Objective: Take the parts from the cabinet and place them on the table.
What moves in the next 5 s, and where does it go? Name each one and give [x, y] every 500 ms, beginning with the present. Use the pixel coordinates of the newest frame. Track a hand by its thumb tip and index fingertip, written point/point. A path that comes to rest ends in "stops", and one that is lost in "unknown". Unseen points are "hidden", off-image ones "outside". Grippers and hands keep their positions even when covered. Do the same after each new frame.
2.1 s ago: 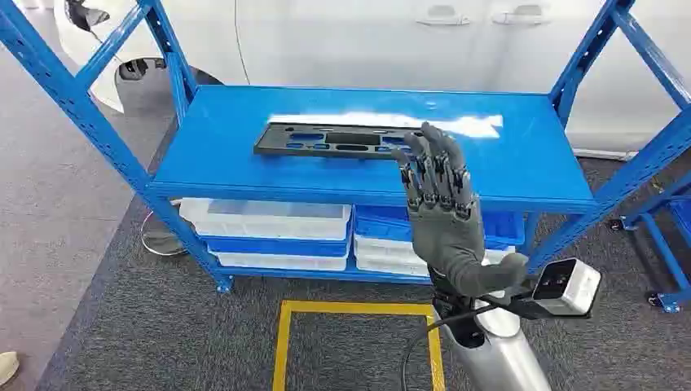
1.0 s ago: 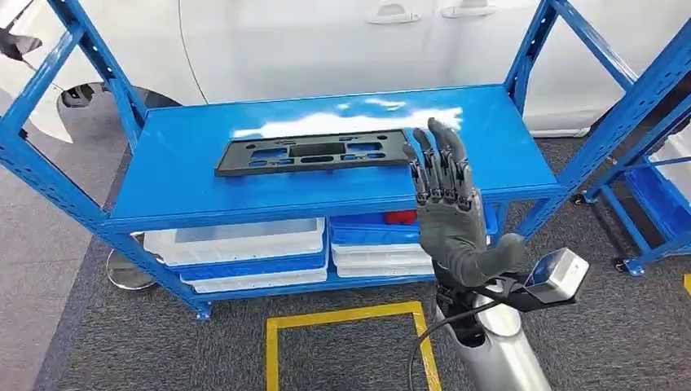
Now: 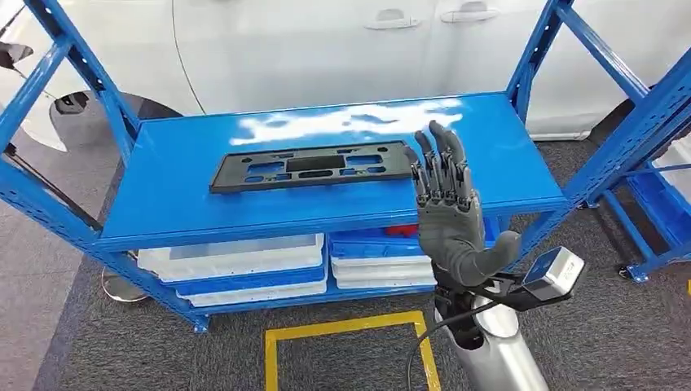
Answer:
black license plate holder: [312, 167] [319, 176] [315, 189] [308, 211] [307, 237] [312, 251] [304, 257] [322, 259] [317, 262] [315, 261] [326, 250]
right robot hand: [512, 234]/[434, 122] [507, 238]/[428, 130] [504, 240]/[426, 133] [507, 241]/[429, 132] [514, 241]/[435, 130] [468, 252]/[402, 145] [328, 293]/[335, 176] [295, 329]/[259, 274] [272, 327]/[221, 288] [256, 300]/[212, 262] [274, 270]/[247, 241]

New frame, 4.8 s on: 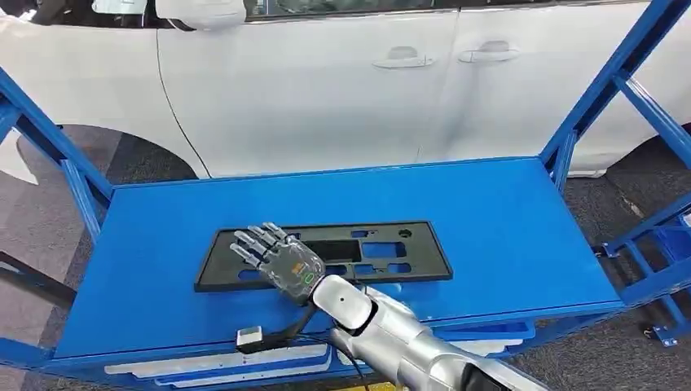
black license plate holder: [324, 256] [329, 240] [334, 224] [319, 199] [317, 180] [411, 120] [457, 144] [472, 177] [469, 192] [464, 194] [450, 201]
right robot hand: [262, 279]/[231, 246] [291, 258]/[272, 233] [320, 237]/[313, 221] [323, 216]/[310, 197] [328, 207]/[314, 180] [366, 175]/[384, 154] [425, 204]/[442, 178] [465, 238]/[474, 206] [468, 256]/[477, 224] [468, 256]/[477, 224] [460, 262]/[469, 229]

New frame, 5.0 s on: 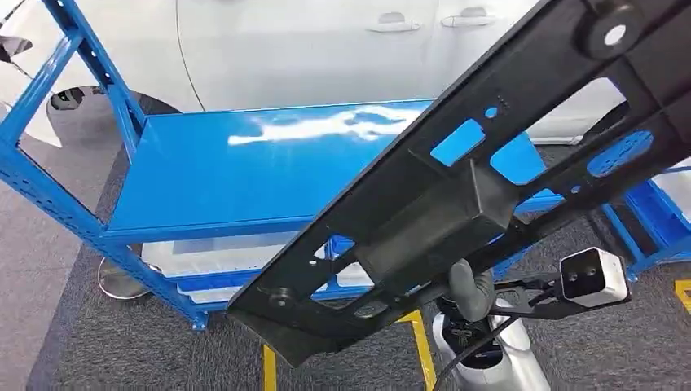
black license plate holder: [450, 201] [456, 187] [463, 195] [470, 203] [482, 218] [490, 225] [495, 226] [497, 226] [490, 222] [480, 212] [482, 218]
right robot hand: [460, 262]/[469, 229] [468, 246]/[475, 215] [470, 255]/[479, 224] [473, 265]/[483, 232] [480, 279]/[493, 247] [484, 285]/[499, 253] [488, 285]/[502, 253] [488, 285]/[502, 252] [478, 283]/[493, 250] [467, 272]/[483, 240] [473, 278]/[487, 245]

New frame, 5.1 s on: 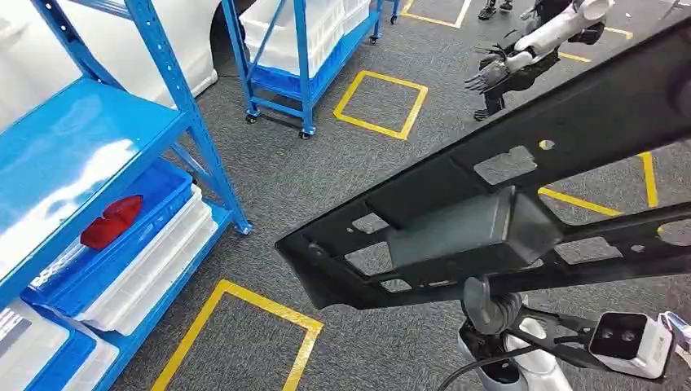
black license plate holder: [484, 220] [520, 219] [524, 225] [533, 244] [489, 191] [478, 172] [476, 163] [477, 158] stops
right robot hand: [475, 280]/[489, 247] [512, 275]/[526, 243] [511, 283]/[526, 251] [518, 306]/[533, 271] [477, 243]/[496, 213] [469, 222]/[487, 192] [468, 211]/[485, 182] [470, 204]/[487, 177] stops

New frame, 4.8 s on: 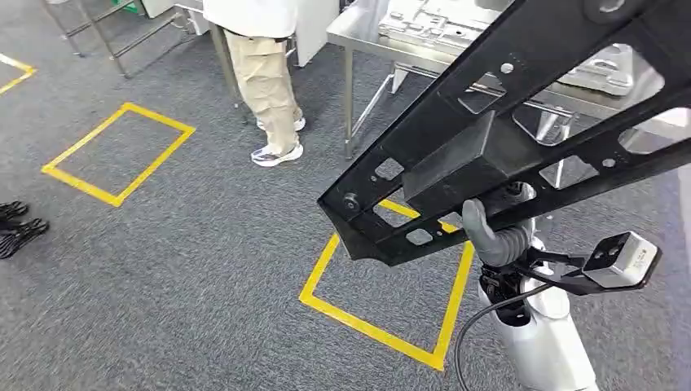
black license plate holder: [478, 158] [478, 155] [477, 153] [476, 150] [475, 148] [476, 150] [478, 154] [485, 163] [486, 165] [489, 164] [493, 163]

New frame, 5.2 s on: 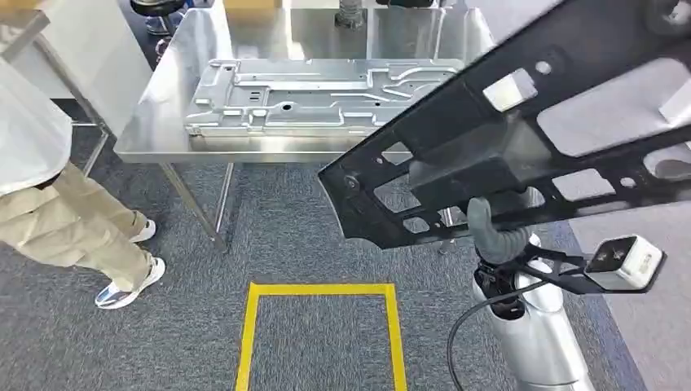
black license plate holder: [494, 162] [491, 156] [480, 149] [469, 145] [466, 149] [464, 153] [488, 133] [518, 108] [443, 78] [391, 133] [354, 178]
right robot hand: [477, 200]/[498, 176] [475, 194]/[495, 171] [461, 192]/[483, 167] [445, 194]/[470, 168] [444, 198]/[468, 172] [443, 202]/[467, 175] [447, 190]/[477, 158] [452, 173]/[491, 135] [457, 132]/[471, 91] [410, 163]/[405, 134] [359, 193]/[349, 173]

